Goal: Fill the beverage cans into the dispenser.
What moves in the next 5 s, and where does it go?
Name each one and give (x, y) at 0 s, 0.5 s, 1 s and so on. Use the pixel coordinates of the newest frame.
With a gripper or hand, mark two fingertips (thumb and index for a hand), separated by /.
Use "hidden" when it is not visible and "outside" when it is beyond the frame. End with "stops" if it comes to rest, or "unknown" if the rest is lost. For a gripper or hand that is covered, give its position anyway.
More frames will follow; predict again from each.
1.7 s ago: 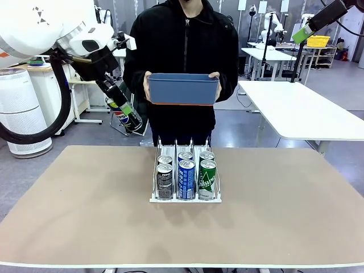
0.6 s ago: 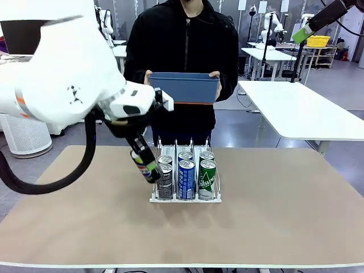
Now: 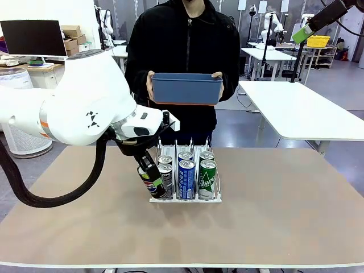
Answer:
black Pepsi can: (152, 181) (152, 182) (153, 181) (156, 180) (159, 177) (160, 172) (162, 175) (163, 179) stops
black Pepsi can: (164, 181) (164, 181) (164, 181) (166, 180) (167, 176) (167, 172) stops
black Pepsi can: (165, 172) (165, 172) (165, 172) (165, 171) (166, 167) (166, 163) (166, 162) hidden hidden hidden (166, 163)
robot's left gripper: (157, 184)/(150, 173) (157, 184)/(150, 172) (160, 188)/(152, 176) (161, 183)/(153, 172) (164, 181)/(155, 170) (165, 176)/(156, 166) (168, 178)/(158, 169) (167, 183)/(158, 173) (168, 184)/(159, 174) (169, 182)/(157, 172) (173, 172)/(157, 159)

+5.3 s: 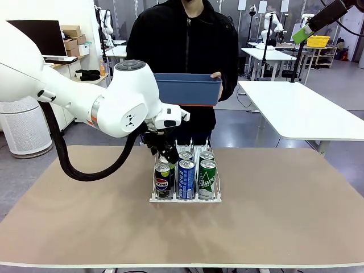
hand on the left: outside outside outside outside (154, 73)/(154, 93) (154, 73)/(153, 93) (156, 74)/(153, 95) (160, 76)/(153, 97) (160, 77)/(154, 99) (161, 78)/(156, 101) (163, 78)/(157, 102)
hand on the right: (210, 76)/(219, 96) (210, 75)/(218, 95) (210, 75)/(219, 95) (211, 75)/(219, 95) (211, 76)/(219, 96) (212, 76)/(220, 96) (212, 75)/(219, 96) (212, 75)/(219, 96) (201, 78)/(203, 89) (191, 81)/(188, 84) (192, 83)/(190, 88)
robot's left gripper: (172, 168)/(156, 155) (171, 167)/(155, 153) (172, 167)/(156, 153) (172, 167)/(156, 153) (167, 139)/(151, 128) (133, 97)/(119, 87) (109, 65)/(95, 55) (109, 65)/(94, 55) (109, 64)/(94, 54) (107, 52)/(92, 41) (106, 50)/(90, 38)

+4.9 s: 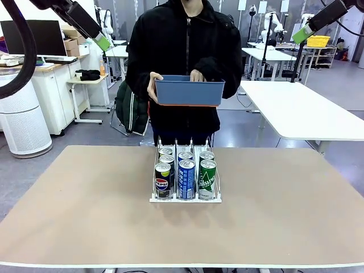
green Chilsung can: hidden (188, 86) (192, 56) (211, 62) (230, 68) (242, 72) (246, 76) (249, 79) (251, 81) stops
blue plastic bin: (189, 90) (189, 91) (188, 89) (179, 90) (169, 91) (165, 92) (167, 94) (170, 96) (171, 97) stops
hand on the left: (163, 78)/(158, 102) (163, 78)/(157, 101) (161, 78)/(156, 101) (153, 78)/(146, 100) (144, 78)/(137, 99) (140, 79)/(132, 99) (143, 80)/(134, 99) (146, 82)/(136, 100) stops
hand on the right: (193, 84)/(191, 88) (189, 81)/(189, 86) (196, 53)/(190, 59) (209, 60)/(209, 68) (222, 66)/(229, 76) (232, 70)/(242, 83) (236, 72)/(245, 86) (239, 74)/(249, 90) (242, 76)/(251, 92) stops
robot's right gripper: (305, 35)/(295, 40) (305, 35)/(295, 40) (305, 35)/(295, 40) (305, 35)/(295, 40) (305, 35)/(295, 40) (305, 35)/(295, 40) (305, 35)/(295, 40) (305, 35)/(295, 40) (301, 39)/(290, 43) (288, 40)/(273, 48) (279, 56)/(266, 63)

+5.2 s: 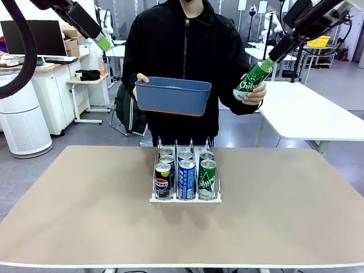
robot's right gripper: (277, 61)/(264, 68) (272, 64)/(260, 70) (265, 67)/(254, 72) (263, 70)/(252, 76) (264, 72)/(253, 77) (262, 74)/(252, 79) (261, 76)/(251, 80) (258, 78)/(253, 81) (256, 80)/(254, 81) (259, 78)/(252, 81) (259, 78)/(252, 81)

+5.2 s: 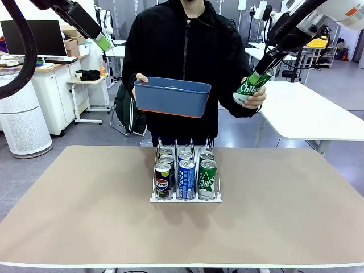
green Chilsung can: (253, 85) (253, 85) (253, 85) (253, 86) (253, 86) (253, 86) (253, 85) (260, 86) (271, 96) (269, 119) (260, 138)
blue plastic bin: (172, 97) (172, 97) (172, 97) (172, 97) (170, 96) (169, 95) (173, 94) (179, 93) stops
hand on the left: (148, 81)/(137, 100) (148, 81)/(137, 100) (148, 81)/(136, 100) (148, 81)/(136, 100) (146, 81)/(135, 101) (144, 80)/(135, 101) (148, 79)/(139, 100) (153, 79)/(146, 101) stops
hand on the right: (243, 79)/(253, 95) (243, 79)/(253, 95) (243, 79)/(253, 95) (243, 76)/(264, 98) (244, 70)/(278, 101) (247, 67)/(278, 99) (234, 70)/(253, 100) (213, 78)/(212, 103) stops
robot's right gripper: (259, 78)/(252, 81) (259, 78)/(252, 81) (259, 78)/(252, 81) (259, 78)/(252, 81) (259, 79)/(252, 82) (259, 79)/(252, 82) (259, 79)/(252, 82) (268, 74)/(260, 78) (280, 85)/(274, 91) (276, 113)/(276, 123) (267, 127)/(266, 138)

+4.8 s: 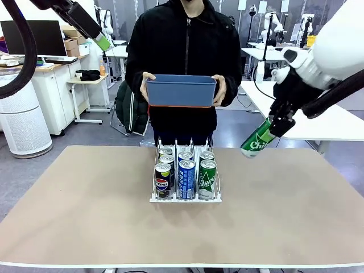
green Chilsung can: (260, 137) (260, 139) (259, 144) (250, 164) (238, 177) (227, 178) (224, 178) (221, 178) (218, 176) (215, 175) (211, 176)
green Chilsung can: (207, 180) (207, 180) (207, 180) (207, 180) (207, 180) (207, 180) (207, 180) (207, 180) (205, 175) (204, 170) (204, 168)
green Chilsung can: (206, 169) (206, 169) (206, 169) (206, 169) (206, 169) (206, 169) (206, 169) (206, 169) (206, 165) (206, 162) (205, 159)
robot's right gripper: (265, 127)/(265, 138) (270, 126)/(270, 137) (264, 135)/(260, 145) (257, 155)/(251, 166) (243, 170)/(236, 181) (228, 169)/(221, 181) (228, 170)/(221, 181) (226, 170)/(218, 180) (223, 169)/(214, 179) (220, 166)/(211, 175) (214, 171)/(206, 179)

